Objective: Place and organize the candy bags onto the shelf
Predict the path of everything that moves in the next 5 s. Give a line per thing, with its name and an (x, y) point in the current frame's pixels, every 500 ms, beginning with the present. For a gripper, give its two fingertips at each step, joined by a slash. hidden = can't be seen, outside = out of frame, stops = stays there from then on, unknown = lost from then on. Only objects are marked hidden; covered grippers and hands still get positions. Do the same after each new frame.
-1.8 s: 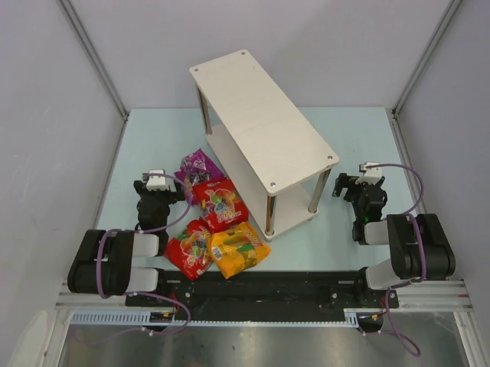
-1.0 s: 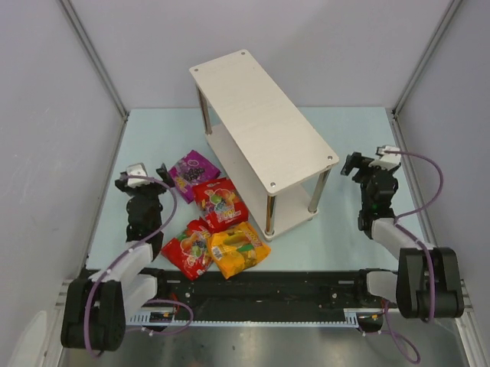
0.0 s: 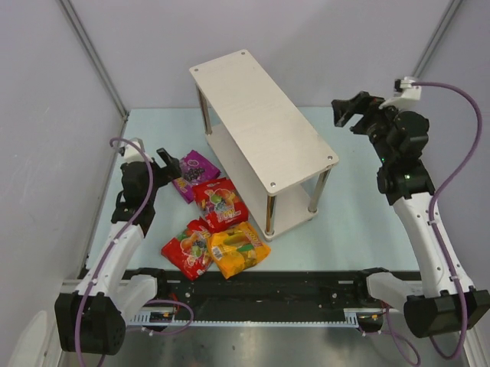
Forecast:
red candy bag: (220, 203) (220, 203) (220, 203) (220, 203) (219, 203) (207, 187) (202, 164) (208, 136) (221, 100) (232, 97) (242, 97)
robot's left gripper: (153, 169)/(176, 160) (174, 182)/(196, 176) (184, 192)/(204, 187) (193, 196)/(210, 192) (206, 195)/(206, 195) (196, 176)/(196, 176) (190, 147)/(190, 147) (183, 131)/(183, 131) (207, 74)/(207, 74) (229, 71)/(229, 71) (227, 73)/(227, 73)
robot's right gripper: (334, 101)/(361, 104) (298, 114)/(329, 108) (300, 120)/(333, 114) (306, 119)/(339, 115) (310, 120)/(343, 117) (304, 119)/(336, 114) (282, 132)/(308, 117) (271, 141)/(290, 120) (295, 117)/(325, 106) (302, 118)/(333, 110) (304, 120)/(335, 112)

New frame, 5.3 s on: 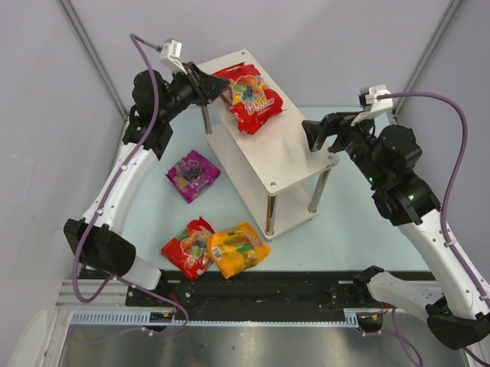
red candy bag: (248, 97) (246, 97) (245, 98) (243, 98) (243, 98) (243, 98) (241, 98) (242, 97) (246, 94) (245, 91) (248, 87)
robot's left gripper: (227, 81)/(229, 80) (219, 90)/(234, 90) (216, 94)/(233, 94) (210, 96)/(229, 99) (196, 88)/(218, 90) (195, 56)/(219, 56) (210, 67)/(230, 67) (206, 86)/(226, 87) (200, 92)/(220, 94) (207, 96)/(226, 99) (218, 96)/(236, 99)
robot's right gripper: (304, 121)/(335, 113) (306, 122)/(336, 114) (307, 122)/(338, 114) (308, 122)/(339, 114) (299, 123)/(327, 115) (259, 140)/(280, 130) (228, 148)/(250, 134) (243, 129)/(267, 120) (261, 115)/(286, 108) (258, 109)/(282, 101) (267, 103)/(292, 96)

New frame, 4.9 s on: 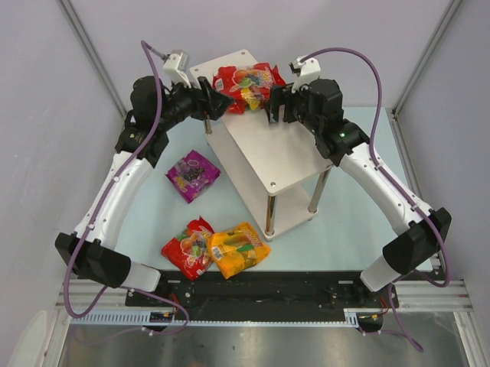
robot's left gripper: (216, 95)/(234, 98) (223, 97)/(241, 101) (210, 90)/(231, 95) (203, 96)/(225, 98) (198, 97)/(221, 99) (201, 99)/(224, 101) (213, 99)/(233, 102) (226, 103)/(244, 107) (214, 100)/(236, 106) (167, 109)/(196, 111) (165, 170)/(190, 163)
robot's right gripper: (266, 104)/(291, 97) (274, 106)/(299, 97) (306, 75)/(334, 74) (308, 60)/(334, 63) (286, 69)/(311, 68) (273, 72)/(299, 68) (272, 69)/(297, 65) (271, 67)/(297, 64) (277, 69)/(303, 66) (317, 62)/(347, 65) (333, 98)/(362, 102)

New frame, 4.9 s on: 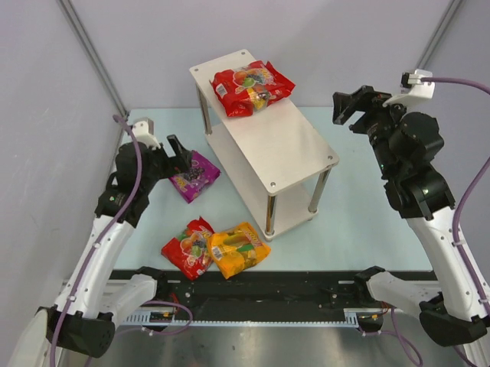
red candy bag: (191, 248) (191, 248) (191, 248) (191, 248) (191, 248) (191, 248) (189, 246) (182, 217) (184, 185) (222, 132) (256, 124)
robot's left gripper: (164, 158)/(190, 152) (167, 180)/(189, 170) (174, 204)/(196, 196) (178, 223)/(202, 215) (178, 231)/(199, 224) (191, 226)/(196, 225) (190, 221)/(190, 221) (177, 193)/(177, 193) (181, 158)/(181, 158) (218, 102)/(218, 102) (266, 95)/(266, 95)
robot's right gripper: (336, 93)/(366, 98) (322, 116)/(351, 119) (316, 126)/(344, 128) (315, 128)/(343, 130) (314, 131)/(342, 133) (314, 133)/(342, 134) (314, 132)/(342, 134) (315, 132)/(343, 134) (320, 130)/(349, 133) (345, 118)/(374, 126) (348, 117)/(377, 126)

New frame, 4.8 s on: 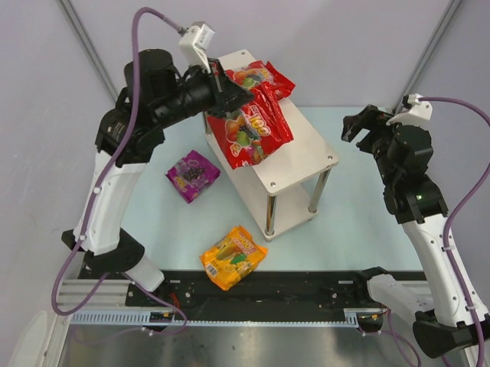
red candy bag: (250, 126) (269, 119) (272, 130) (275, 137) (275, 137) (275, 137) (277, 137) (280, 136) (278, 130) (275, 125) (275, 125)
robot's left gripper: (253, 94)/(253, 94) (279, 90)/(279, 90) (285, 99)/(285, 99) (274, 93)/(295, 96) (225, 115)/(248, 122) (237, 136)/(260, 141) (243, 137)/(264, 143) (260, 145)/(280, 153) (252, 136)/(275, 143) (243, 131)/(266, 136) (216, 134)/(241, 141)
robot's right gripper: (347, 117)/(375, 126) (348, 117)/(376, 126) (347, 117)/(375, 126) (344, 118)/(371, 126) (310, 126)/(335, 123) (301, 130)/(319, 128) (295, 130)/(305, 128) (298, 119)/(307, 118) (292, 114)/(302, 113) (289, 111)/(302, 110) (305, 105)/(323, 103)

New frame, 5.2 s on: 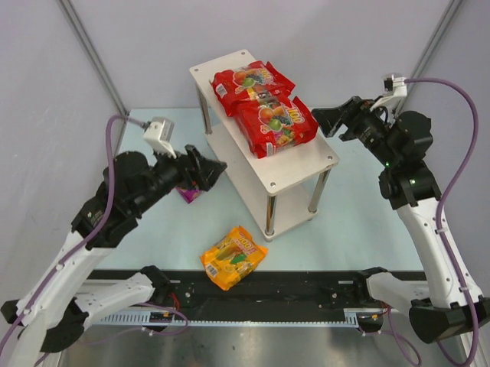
orange candy bag: (234, 258) (234, 258) (234, 258) (234, 258) (234, 258) (234, 258) (234, 258) (234, 259) (219, 246) (204, 232) (199, 226)
robot's left gripper: (201, 158)/(225, 162) (203, 228)/(223, 225) (203, 232)/(225, 228) (201, 232)/(223, 230) (206, 234)/(230, 235) (216, 241)/(238, 244) (219, 245)/(236, 247) (229, 245)/(229, 245) (214, 225)/(214, 225) (200, 215)/(200, 215) (202, 214)/(202, 214)
robot's right gripper: (314, 109)/(333, 108) (327, 118)/(349, 120) (322, 129)/(344, 131) (331, 119)/(353, 123) (344, 99)/(367, 104) (345, 97)/(369, 101) (345, 97)/(368, 102) (344, 98)/(368, 103) (343, 99)/(366, 104) stops

